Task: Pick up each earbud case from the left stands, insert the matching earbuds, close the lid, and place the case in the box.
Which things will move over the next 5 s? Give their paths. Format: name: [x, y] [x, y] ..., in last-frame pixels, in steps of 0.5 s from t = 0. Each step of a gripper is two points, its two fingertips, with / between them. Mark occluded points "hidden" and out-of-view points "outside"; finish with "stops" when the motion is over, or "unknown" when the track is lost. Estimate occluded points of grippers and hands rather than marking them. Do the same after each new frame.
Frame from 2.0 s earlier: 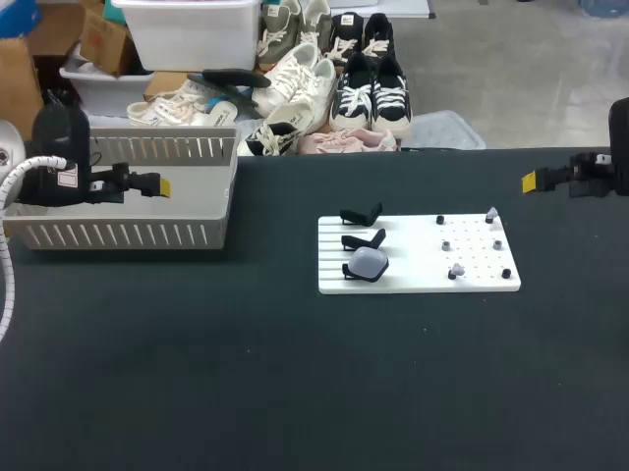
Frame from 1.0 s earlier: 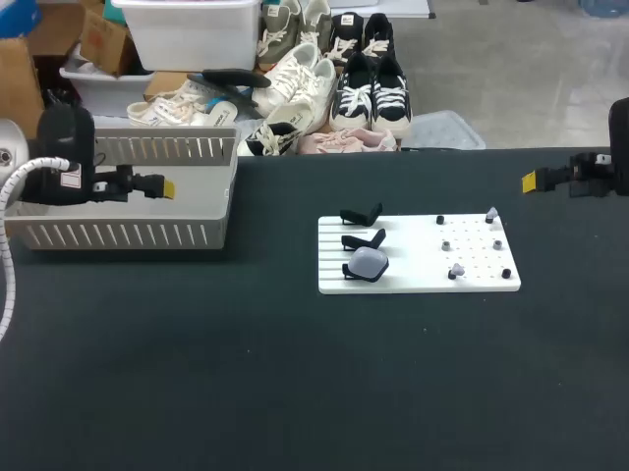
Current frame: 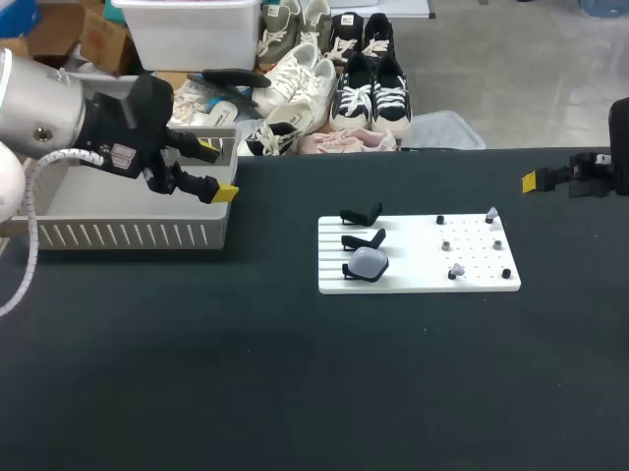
robot's left gripper: [218, 166]/[234, 201] [257, 180]/[262, 219] [290, 204]/[288, 243] [306, 222]/[305, 263] [314, 238]/[314, 266] [329, 243]/[329, 276] [340, 252]/[341, 285] [350, 253]/[350, 282] [355, 257]/[356, 280] [359, 260]/[360, 282] [362, 260]/[363, 279]

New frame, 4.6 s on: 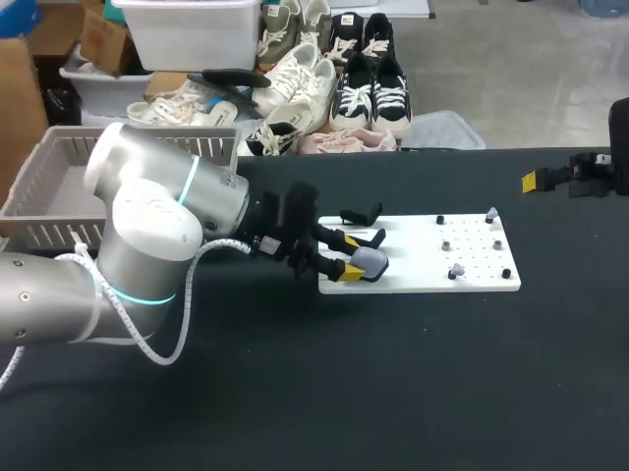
lavender earbud case: [369, 262] [368, 260] [368, 257] [367, 250] [366, 228] [368, 226] [369, 224] [372, 223] [379, 228] [386, 229] [393, 231]
robot's left gripper: [360, 260]/[361, 281] [363, 261]/[364, 280] [366, 266]/[367, 278] [365, 255]/[365, 267] [369, 227]/[368, 240] [374, 224]/[373, 239] [373, 225]/[372, 239] [373, 225]/[372, 240] [381, 232]/[381, 246] [393, 230]/[393, 244] [396, 232]/[396, 246]
robot's right gripper: [525, 193]/[568, 197] [525, 193]/[568, 197] [525, 193]/[568, 197] [525, 193]/[568, 197] [525, 193]/[568, 197] [525, 193]/[568, 197] [525, 193]/[568, 197] [525, 193]/[568, 197] [524, 199]/[567, 203] [512, 214]/[552, 211] [485, 229]/[524, 214]

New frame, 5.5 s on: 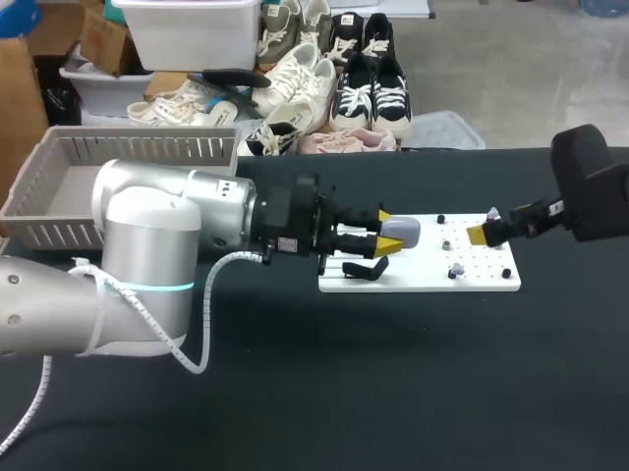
robot's right gripper: [471, 241]/[510, 223] [466, 250]/[504, 231] [442, 257]/[481, 238] [423, 257]/[463, 238] [410, 255]/[452, 238] [409, 254]/[451, 238] [410, 250]/[451, 235] [409, 244]/[451, 229] [419, 214]/[461, 197] [468, 203]/[512, 178] [484, 211]/[533, 186]

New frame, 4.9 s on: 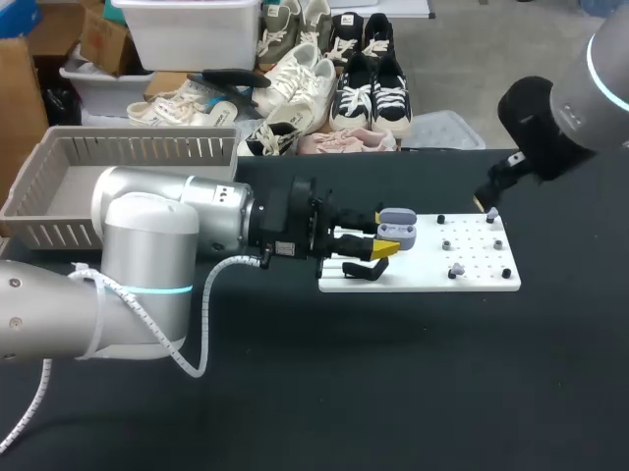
robot's right gripper: [482, 210]/[531, 185] [485, 216]/[534, 189] [473, 216]/[519, 193] [477, 220]/[511, 205] [482, 224]/[508, 214] [484, 223]/[507, 214] [485, 224]/[506, 215] [485, 224]/[504, 217] [486, 226]/[502, 219] [488, 225]/[499, 220] [490, 225]/[498, 222]

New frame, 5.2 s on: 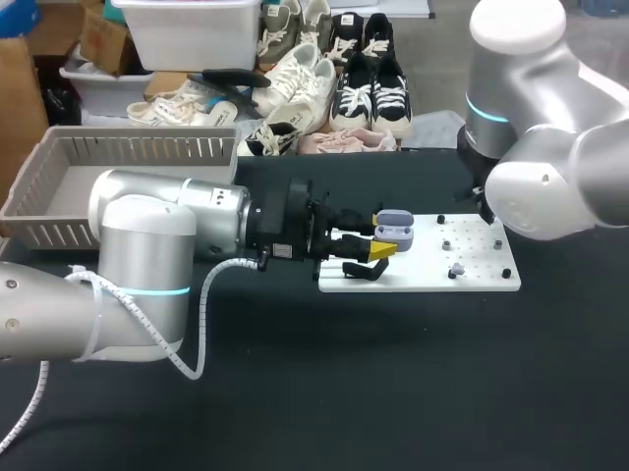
lavender earbud: hidden hidden hidden [507, 213] [505, 211] [503, 209] [496, 213] [466, 211] [431, 211] [405, 216] [395, 217]
robot's right gripper: [490, 225]/[498, 222] [492, 222]/[499, 219] [499, 223]/[508, 220] [502, 225]/[511, 222] [506, 213]/[517, 213] [500, 218]/[510, 219] [492, 223]/[503, 225] [463, 219]/[474, 221] [425, 223]/[437, 224] [399, 226]/[409, 228] [392, 227]/[403, 229]

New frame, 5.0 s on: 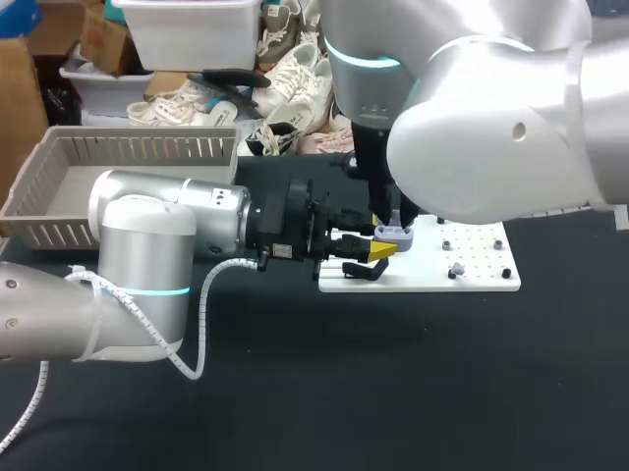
lavender earbud: [395, 217] [394, 221] [395, 222] [396, 222] [399, 223] [399, 225] [400, 228] stops
robot's right gripper: [392, 227]/[403, 229] [393, 231]/[403, 233] [395, 232]/[405, 234] [396, 232]/[406, 234] [397, 233]/[407, 235] [398, 235]/[409, 237] [398, 238]/[408, 240] [389, 223]/[414, 229] [430, 218]/[457, 226] [470, 232]/[498, 242] [471, 247]/[498, 259]

